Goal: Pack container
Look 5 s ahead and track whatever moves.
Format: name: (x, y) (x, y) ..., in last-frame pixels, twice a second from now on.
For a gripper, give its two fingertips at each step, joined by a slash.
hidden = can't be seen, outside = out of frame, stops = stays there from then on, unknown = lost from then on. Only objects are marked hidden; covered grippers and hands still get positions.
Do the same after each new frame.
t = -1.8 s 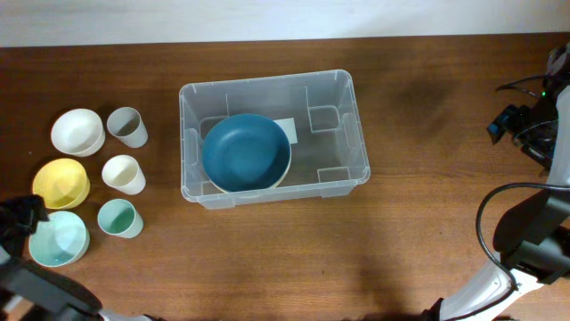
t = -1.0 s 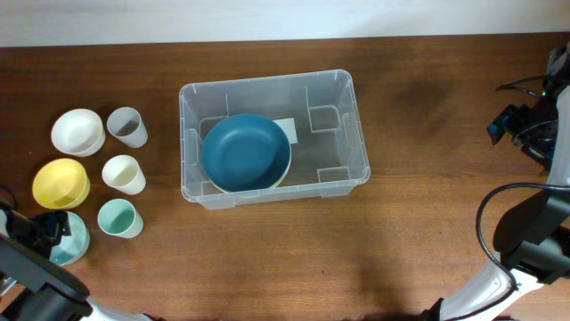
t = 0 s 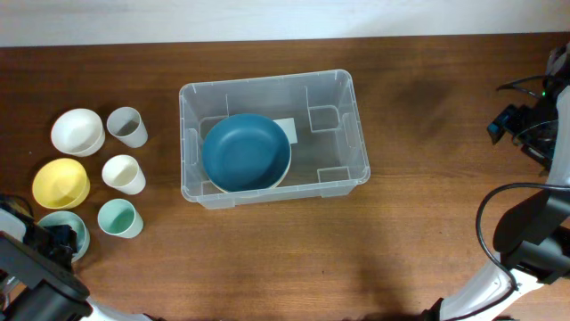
mint green bowl: (59, 239) (57, 231) (15, 189) (188, 85) (303, 96) (318, 120) (313, 129) stops
robot's left gripper: (69, 273)/(71, 254) (58, 256)/(58, 256) (14, 236)/(14, 236) (165, 87)/(165, 87) (294, 106)/(294, 106) (291, 123)/(292, 123) (285, 126)/(301, 123) (224, 82)/(270, 73) (36, 129)/(67, 87) (34, 215)/(51, 174) (49, 224)/(64, 188)

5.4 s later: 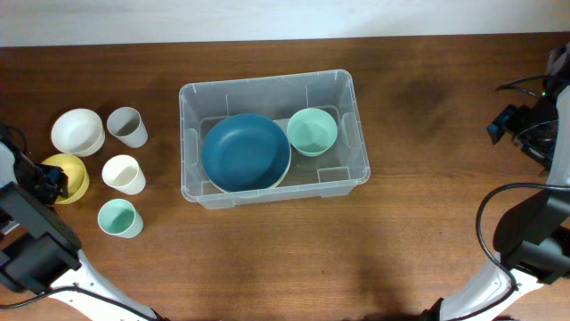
yellow bowl: (61, 179) (61, 179) (40, 181) (20, 184) (26, 180) (138, 154) (250, 128) (315, 118) (312, 129) stops
robot's left gripper: (53, 215)/(61, 196) (53, 215)/(60, 198) (53, 209)/(54, 206) (43, 218)/(43, 218) outside (184, 89)/(184, 89) (279, 112)/(279, 112) (292, 119)/(292, 119) (286, 123)/(295, 120) (246, 88)/(289, 78) (49, 115)/(79, 74)

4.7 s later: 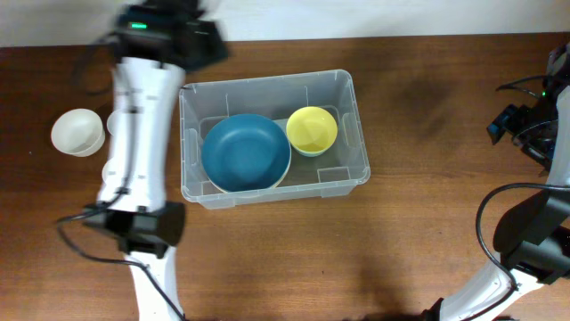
white bowl: (78, 132) (78, 132) (78, 132) (78, 132) (77, 134) (74, 140) (160, 112) (245, 84) (289, 88) (305, 112) (312, 126)
robot's left gripper: (161, 71)/(207, 50) (33, 143)/(55, 102) (54, 165)/(73, 129) (65, 172)/(84, 141) (71, 159)/(75, 154) (60, 159)/(60, 159) (24, 123)/(24, 123) (176, 60)/(176, 60) (281, 106)/(281, 106) (285, 119)/(285, 119) (277, 123)/(299, 120)

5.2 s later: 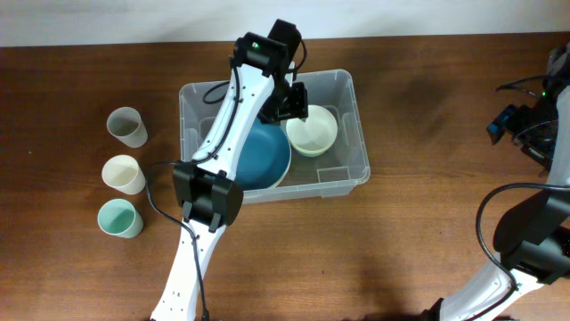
grey cup: (127, 128) (127, 128) (127, 128) (127, 128) (127, 128) (126, 128) (125, 128) (104, 75) (233, 72) (305, 118) (317, 149)
robot's left gripper: (281, 120)/(304, 116) (184, 60)/(230, 51) (76, 90)/(123, 73) (80, 121)/(121, 103) (85, 139)/(123, 119) (91, 138)/(121, 122) (107, 131)/(108, 131) (85, 88)/(85, 88) (230, 71)/(230, 71) (296, 120)/(296, 120) (304, 144)/(304, 144)

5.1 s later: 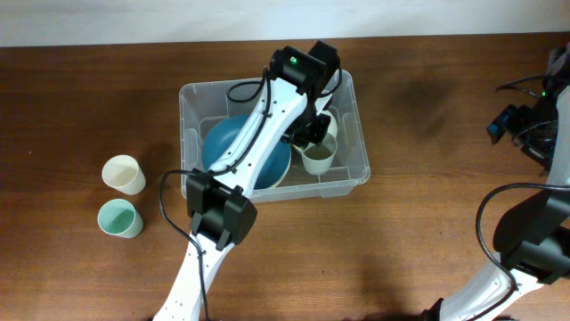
mint green bowl: (312, 132) hidden hidden hidden (306, 118) stops
yellow bowl: (312, 130) hidden hidden hidden (306, 116) stops
white bowl: (312, 128) (311, 124) (309, 118) (306, 114) stops
robot's left gripper: (303, 145)/(303, 145) (306, 142)/(306, 142) (305, 143)/(306, 143) (300, 134)/(308, 137) (296, 131)/(309, 136) (252, 73)/(298, 84) (73, 98)/(125, 75) (77, 175)/(117, 146) (77, 188)/(112, 158) (88, 197)/(121, 169) (102, 182)/(106, 178)

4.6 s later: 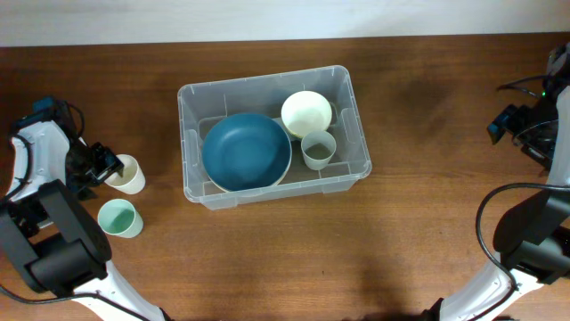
cream cup: (124, 175) (119, 169) (89, 100) (263, 83) (307, 121) (318, 143) stops
robot's left gripper: (95, 193)/(117, 174) (104, 180)/(105, 179) (76, 117)/(76, 117) (246, 86)/(246, 86) (299, 122)/(299, 122) (289, 125)/(312, 132) (219, 97)/(266, 100) (84, 179)/(129, 144) (86, 264)/(105, 218) (96, 262)/(110, 219) (108, 252)/(111, 241)

